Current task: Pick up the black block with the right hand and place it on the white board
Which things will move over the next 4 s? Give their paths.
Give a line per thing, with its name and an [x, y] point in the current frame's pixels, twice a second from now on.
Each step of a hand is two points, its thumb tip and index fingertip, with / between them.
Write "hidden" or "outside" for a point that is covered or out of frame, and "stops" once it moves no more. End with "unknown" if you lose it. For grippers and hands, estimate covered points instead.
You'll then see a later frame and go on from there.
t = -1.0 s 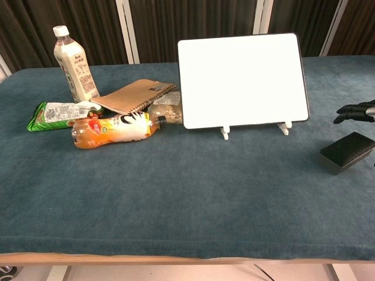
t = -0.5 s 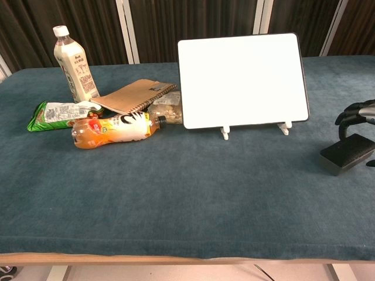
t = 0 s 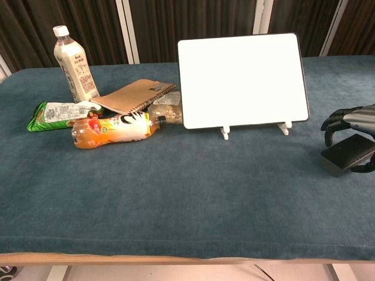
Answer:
black block: [349, 155] [348, 154] [341, 137] [300, 84] [267, 70] [256, 76] [265, 76] [269, 75] [269, 75]
right robot hand: [352, 170]/[328, 145] [347, 168]/[330, 146] [339, 152]/[329, 128] [296, 98]/[291, 74] [264, 84]/[260, 60] [252, 89]/[248, 66] [254, 86]/[243, 55] [256, 84]/[240, 40] [300, 87]/[289, 25]

